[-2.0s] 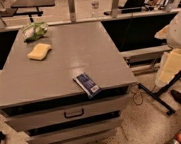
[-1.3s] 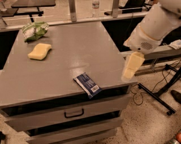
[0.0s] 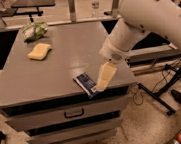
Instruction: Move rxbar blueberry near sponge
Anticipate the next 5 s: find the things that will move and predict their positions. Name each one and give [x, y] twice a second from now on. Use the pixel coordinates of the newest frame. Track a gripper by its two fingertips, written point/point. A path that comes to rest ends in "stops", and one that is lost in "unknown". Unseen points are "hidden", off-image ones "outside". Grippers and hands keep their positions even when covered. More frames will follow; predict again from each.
dark blue snack bar: [87, 85] [87, 85] [87, 85] [87, 85] [85, 83] [86, 79] [85, 74] [78, 66] [74, 79] stops
robot gripper: [100, 90]/[100, 53] [93, 95]/[95, 60] [87, 99]/[89, 67] [85, 94]/[90, 76] [87, 89]/[90, 81] [88, 85]/[91, 78] [88, 80]/[91, 72] [80, 69]/[82, 65] [75, 59]/[76, 57] [73, 55]/[74, 52] [77, 55]/[78, 53]

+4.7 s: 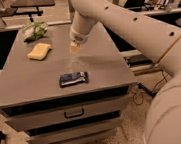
dark blue snack bar: [74, 79] [74, 79] [74, 79] [74, 79] [74, 79] [74, 82] [75, 86] [76, 70] [73, 56] [68, 51] [64, 51]
robot gripper: [73, 53]/[74, 51] [79, 56]/[80, 53] [84, 76]/[81, 55] [86, 90]/[79, 59] [80, 94]/[73, 71] [79, 92]/[74, 75] [77, 90]/[75, 78] [78, 75]/[76, 65] [74, 61]/[73, 52] [68, 56]/[69, 47] [63, 56]/[65, 48]

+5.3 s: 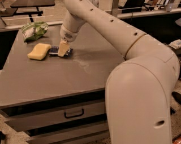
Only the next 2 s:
robot gripper: [60, 56]/[62, 48] [60, 56]/[62, 48] [59, 58]/[62, 46] [64, 59]/[67, 38] [70, 56]/[74, 33]

